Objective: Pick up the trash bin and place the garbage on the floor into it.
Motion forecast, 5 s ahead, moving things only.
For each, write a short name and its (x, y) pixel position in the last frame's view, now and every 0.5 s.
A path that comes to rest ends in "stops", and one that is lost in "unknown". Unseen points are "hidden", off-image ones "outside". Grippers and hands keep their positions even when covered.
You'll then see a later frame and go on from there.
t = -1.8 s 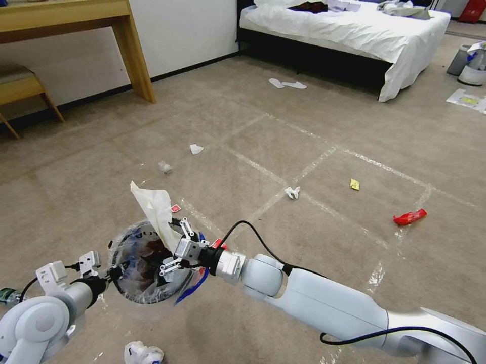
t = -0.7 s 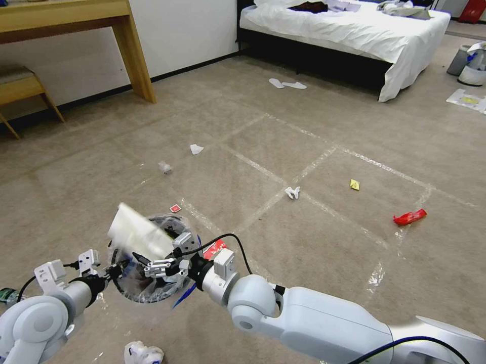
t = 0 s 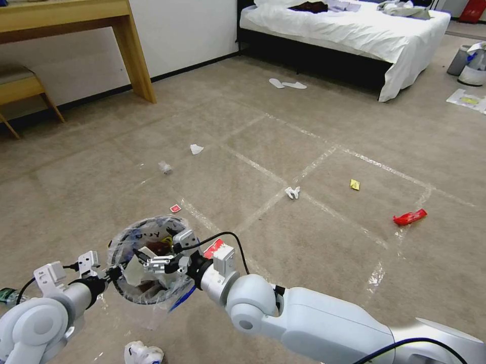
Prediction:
trash bin with plastic liner: (153, 265) (151, 265) (147, 265) (143, 267) (139, 270) (135, 273) (129, 279) (125, 282) stops
off-white paper piece: (147, 270) (145, 268) (142, 269) (138, 272) (135, 277) (133, 285) (129, 293) (125, 297) (121, 297) (123, 299) (125, 300)
robot's left gripper: (124, 265) (122, 265) (116, 266) (111, 268) (109, 272) (104, 276) (95, 285) (90, 289) stops
robot's right gripper: (158, 242) (166, 195) (275, 159) (307, 178) (265, 221) (232, 241) (234, 255) (227, 258) (227, 263) (228, 262) (230, 268)

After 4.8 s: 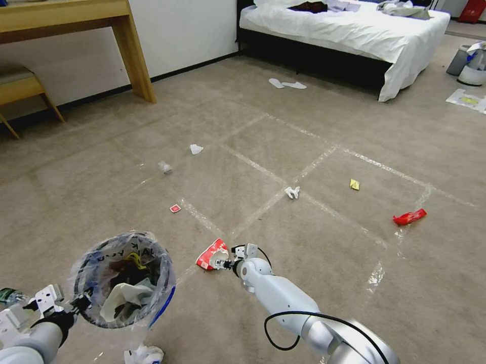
trash bin with plastic liner: (124, 284) (124, 284) (125, 281) (127, 277) (129, 272) (131, 270) (131, 266) (124, 260) (118, 264) stops
off-white paper piece: (125, 300) (125, 300) (127, 297) (129, 292) (132, 286) (135, 283) (135, 280) (129, 275) (124, 280) stops
robot's left gripper: (88, 292) (90, 293) (88, 290) (95, 280) (94, 276) (97, 275) (99, 273) (90, 265) (84, 273) stops
robot's right gripper: (229, 262) (232, 270) (209, 250) (262, 202) (335, 164) (394, 166) (454, 173) (440, 179) (424, 181) (418, 182) (410, 183)

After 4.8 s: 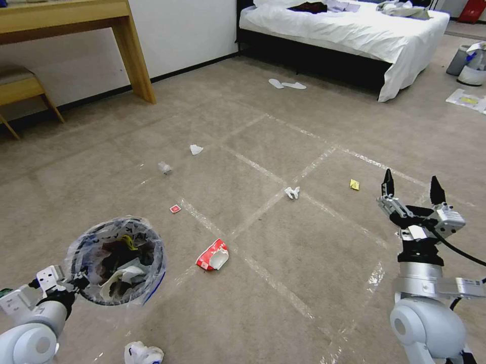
trash bin with plastic liner: (116, 264) (117, 265) (117, 266) (118, 267) (117, 268) (115, 270) (112, 270) (111, 270) (107, 278) (103, 285) (100, 292)
off-white paper piece: (122, 280) (122, 281) (123, 282) (123, 283) (123, 284) (121, 284) (118, 284) (118, 284) (114, 292) (111, 299) (108, 306)
crushed red paper bowl: (213, 255) (212, 264) (212, 276) (212, 284) (212, 284) (212, 284) (212, 284) (211, 293) (211, 295) stops
robot's left gripper: (83, 271) (84, 273) (84, 274) (85, 275) (85, 276) (84, 277) (80, 278) (80, 278) (80, 280) (72, 292) (61, 309)
robot's right gripper: (413, 182) (411, 182) (405, 183) (403, 184) (398, 183) (398, 182) (398, 180) (396, 180) (389, 182) (294, 225) (231, 282)

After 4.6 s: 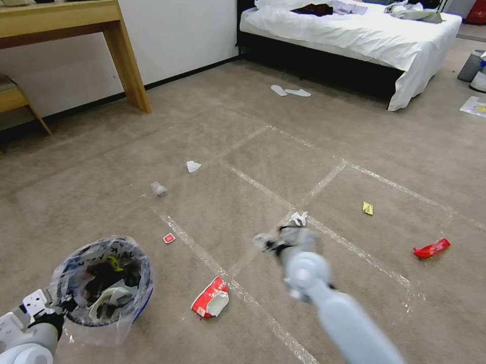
trash bin with plastic liner: (102, 287) (99, 294) (96, 300) (94, 303) (93, 304) (95, 305) (96, 304) (98, 303) (99, 301) (101, 296) (103, 291)
off-white paper piece: (110, 300) (107, 307) (105, 314) (103, 316) (103, 318) (105, 318) (105, 318) (107, 317) (108, 315) (111, 310) (113, 304)
crushed red paper bowl: (210, 298) (210, 298) (210, 298) (210, 298) (210, 298) (210, 298) (209, 299) (209, 301) (211, 296) (218, 280) (233, 256)
robot's left gripper: (69, 296) (61, 310) (62, 313) (60, 314) (59, 317) (60, 316) (62, 316) (63, 316) (64, 315) (65, 310) (72, 304)
robot's right gripper: (272, 239) (228, 288) (233, 301) (230, 296) (227, 294) (223, 299) (222, 297) (221, 298) (221, 298) (220, 278) (245, 259)

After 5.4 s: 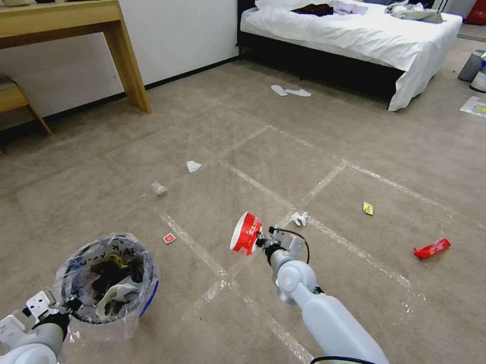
trash bin with plastic liner: (107, 284) (112, 278) (121, 275) (128, 274) (132, 273) (132, 270) stops
off-white paper piece: (116, 298) (120, 293) (128, 290) (134, 290) (136, 288) (136, 286) (137, 284) (139, 284) (142, 286) stops
crushed red paper bowl: (247, 234) (263, 206) (266, 168) (204, 179) (150, 221) (126, 239) (125, 245) (128, 250) (133, 255) (137, 259) (134, 262)
robot's left gripper: (75, 296) (80, 290) (87, 284) (97, 282) (101, 279) (101, 275) (103, 274) stops
robot's right gripper: (259, 234) (276, 210) (286, 176) (224, 174) (169, 214) (143, 228) (149, 231) (145, 236) (149, 240) (153, 244) (153, 247)

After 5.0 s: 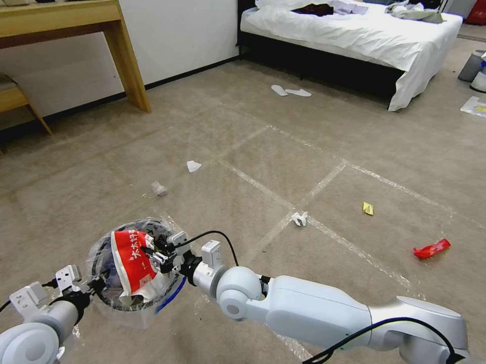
trash bin with plastic liner: (134, 269) (135, 270) (134, 272) (130, 271) (124, 265) stops
off-white paper piece: (143, 288) (142, 289) (141, 289) (137, 288) (132, 281) stops
crushed red paper bowl: (134, 262) (144, 265) (150, 269) (145, 267) (141, 260) stops
robot's left gripper: (105, 274) (105, 276) (104, 277) (99, 278) (89, 272) (89, 271) (92, 270) (90, 270) stops
robot's right gripper: (153, 247) (157, 246) (157, 238) (169, 166) (304, 112) (421, 163) (397, 209) (389, 208) stops

